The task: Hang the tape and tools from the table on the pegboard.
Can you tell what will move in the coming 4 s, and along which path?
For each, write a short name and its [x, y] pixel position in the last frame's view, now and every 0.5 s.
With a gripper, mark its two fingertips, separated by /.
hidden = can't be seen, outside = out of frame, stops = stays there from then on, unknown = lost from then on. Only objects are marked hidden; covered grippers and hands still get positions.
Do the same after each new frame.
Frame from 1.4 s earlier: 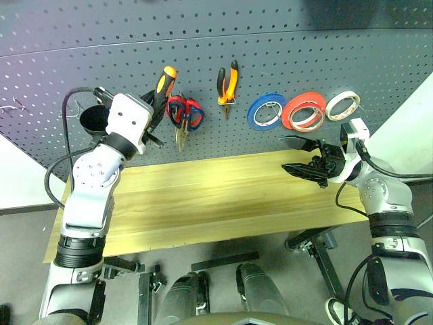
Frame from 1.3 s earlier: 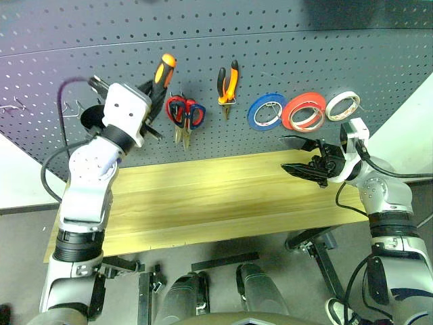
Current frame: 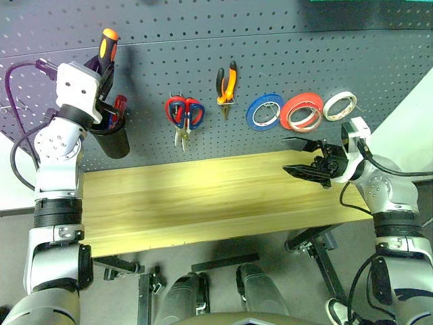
orange and black screwdriver: [105, 59] [107, 71] [102, 75] [90, 84] [86, 100] [90, 111] [95, 118] [95, 119] [92, 137]
left gripper: [98, 56]/[112, 62] [100, 68]/[115, 74] [95, 72]/[110, 79] [82, 81]/[97, 87] [78, 99]/[93, 103] [58, 88]/[91, 96] [34, 63]/[87, 76] [51, 21]/[107, 42] [181, 155]/[202, 170]

